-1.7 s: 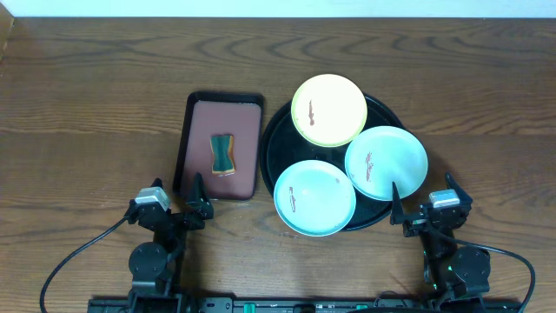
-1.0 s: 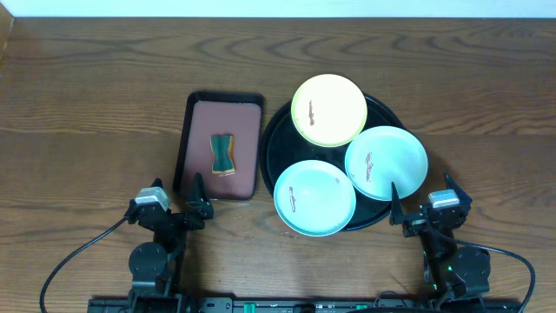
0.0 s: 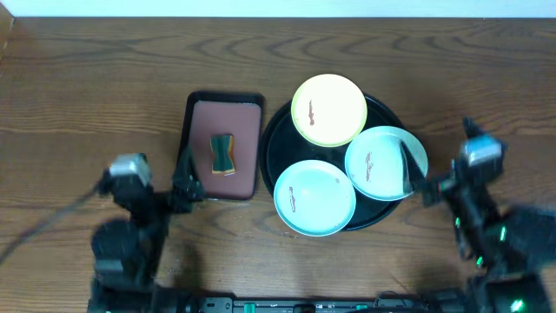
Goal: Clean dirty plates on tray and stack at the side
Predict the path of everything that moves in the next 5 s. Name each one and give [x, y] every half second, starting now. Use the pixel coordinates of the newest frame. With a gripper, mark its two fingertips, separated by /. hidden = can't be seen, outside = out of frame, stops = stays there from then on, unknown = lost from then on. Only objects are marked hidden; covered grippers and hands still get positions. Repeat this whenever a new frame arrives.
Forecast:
green and orange sponge: [222, 155] [222, 155] [222, 155] [222, 152] [222, 146] [223, 142] [227, 150] [226, 150] [226, 149] [225, 148] [233, 141]
robot's left gripper: [148, 152]/[191, 147] [184, 128]/[223, 120] [207, 151]/[234, 144] [220, 160]/[223, 159] [207, 152]/[226, 147] [218, 143]/[220, 142] [213, 152]/[233, 148] [216, 157]/[235, 143] [220, 158]/[231, 144] [224, 153]/[226, 153] [225, 135]/[227, 135]
robot's right gripper: [398, 137]/[454, 116] [365, 106]/[407, 85] [363, 112]/[405, 104] [371, 122]/[402, 122] [395, 116]/[412, 119] [391, 114]/[417, 118] [391, 113]/[417, 118] [391, 112]/[417, 117] [392, 112]/[417, 117] [392, 114]/[416, 119] [380, 121]/[399, 124]

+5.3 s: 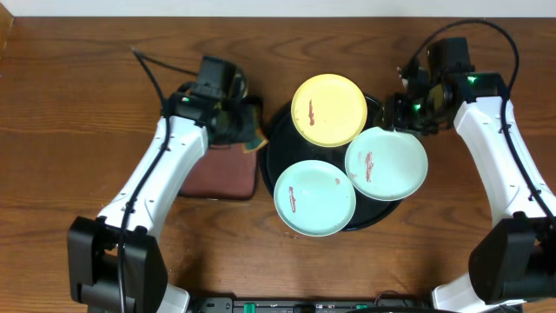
green and orange sponge: [248, 133] [273, 84] [303, 87] [313, 108] [319, 119] [307, 118] [312, 114] [319, 121] [321, 117] [318, 104] [327, 116]
robot's left gripper: [251, 126]/[253, 126] [273, 78]/[275, 78] [306, 88]/[307, 88] [314, 106]/[316, 106] [321, 111]/[323, 111] [303, 116]/[305, 116] [306, 110]/[308, 110] [328, 124]/[330, 124] [301, 110]/[302, 110] [287, 104]/[289, 105] [317, 115]/[319, 115]
robot's right gripper: [373, 118]/[391, 122] [368, 78]/[384, 80] [356, 98]/[366, 99] [361, 109]/[364, 110] [358, 113]/[358, 113] [358, 116]/[358, 116] [359, 118]/[359, 118] stops

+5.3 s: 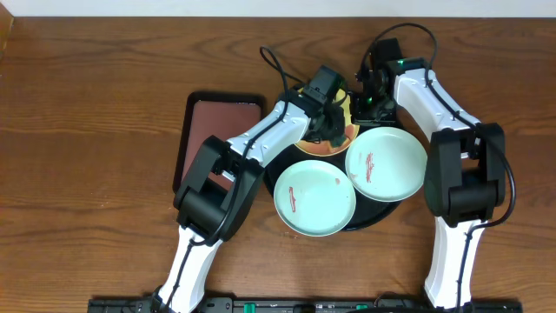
green and orange sponge: [334, 127] [330, 112] [326, 98] [300, 89] [248, 94] [237, 122] [230, 136] stops
yellow plate: [323, 120] [321, 119] [319, 117] [321, 121] [324, 126] [322, 126] [320, 114] [271, 103] [237, 100] [234, 96] [228, 82]
robot's left gripper: [333, 130]/[334, 130] [293, 105]/[295, 105] [285, 90]/[286, 91] [278, 83]/[280, 84] [241, 93]/[243, 93] [230, 132]/[232, 132] [200, 127]/[229, 123] [164, 124]/[198, 118] [129, 136]/[172, 129] [129, 134]/[171, 126] [132, 132]/[173, 124]
robot's right gripper: [357, 122]/[357, 122] [357, 122]/[357, 122] [352, 122]/[352, 122] [357, 127]/[357, 127] [359, 127]/[359, 127] [355, 123]/[358, 123] [355, 119]/[355, 119] [307, 82]/[307, 82] [256, 78]/[256, 78] [255, 76]/[255, 76] [260, 63]/[260, 63]

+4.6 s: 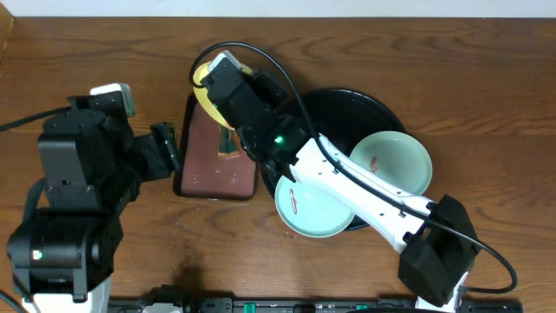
yellow plate: [233, 96] [228, 82] [228, 82] [229, 82] [232, 86] [249, 95] [320, 91] [429, 117] [493, 135] [489, 139] [486, 141]
robot's left gripper: [129, 133]/[171, 125] [132, 131]/[174, 123] [133, 131]/[174, 123] [133, 131]/[174, 123] [133, 131]/[174, 123] [133, 130]/[174, 122] [142, 128]/[181, 120] [147, 127]/[186, 119] [147, 126]/[186, 118] [155, 127]/[193, 120] [187, 138]/[219, 132]
robot's right gripper: [256, 75]/[256, 75] [260, 63]/[260, 63] [260, 63]/[260, 63] [257, 71]/[257, 71] [260, 66]/[260, 66] [265, 74]/[265, 74] [402, 67]/[402, 67] [539, 141]/[539, 141] [523, 149]/[531, 157] [471, 90]/[490, 100] [413, 133]/[437, 138]

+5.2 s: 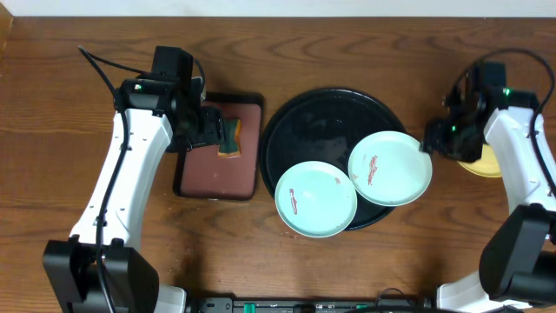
light green plate: [390, 169] [386, 150] [361, 116] [341, 123] stops
robot's left gripper: [193, 141]/[223, 136] [193, 141]/[223, 136] [193, 136]/[224, 132] [193, 137]/[223, 133] [193, 126]/[224, 122] [214, 139]/[228, 138] [228, 155]/[230, 154] [219, 132]/[237, 130] [220, 136]/[238, 135] [226, 138]/[242, 133] [232, 142]/[233, 141]
robot's right gripper: [420, 148]/[444, 155] [425, 165]/[425, 165] [393, 111]/[393, 111] [375, 129]/[390, 130] [387, 86]/[406, 86] [368, 110]/[385, 112] stops

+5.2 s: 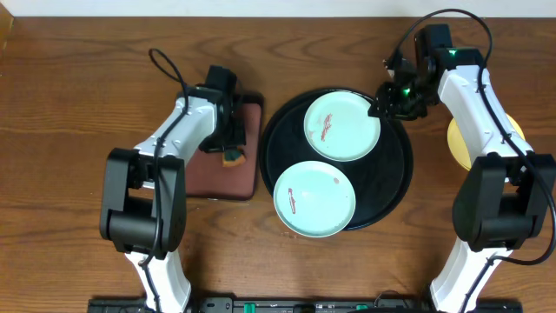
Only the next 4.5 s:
green and orange sponge: [233, 148] [273, 77] [326, 90] [333, 111] [334, 128] [327, 127] [343, 131] [326, 134] [320, 118] [341, 118]
robot's left gripper: [229, 145]/[230, 145] [272, 76]/[274, 76] [323, 90]/[325, 90] [344, 122]/[345, 122] [325, 128]/[326, 128] [316, 121]/[318, 121] [357, 139]/[359, 139] [319, 133]/[321, 133] [311, 117]/[313, 117] [342, 116]/[343, 116]
robot's right gripper: [370, 113]/[382, 115] [379, 112]/[390, 112] [376, 130]/[378, 130] [375, 131]/[375, 131] stops

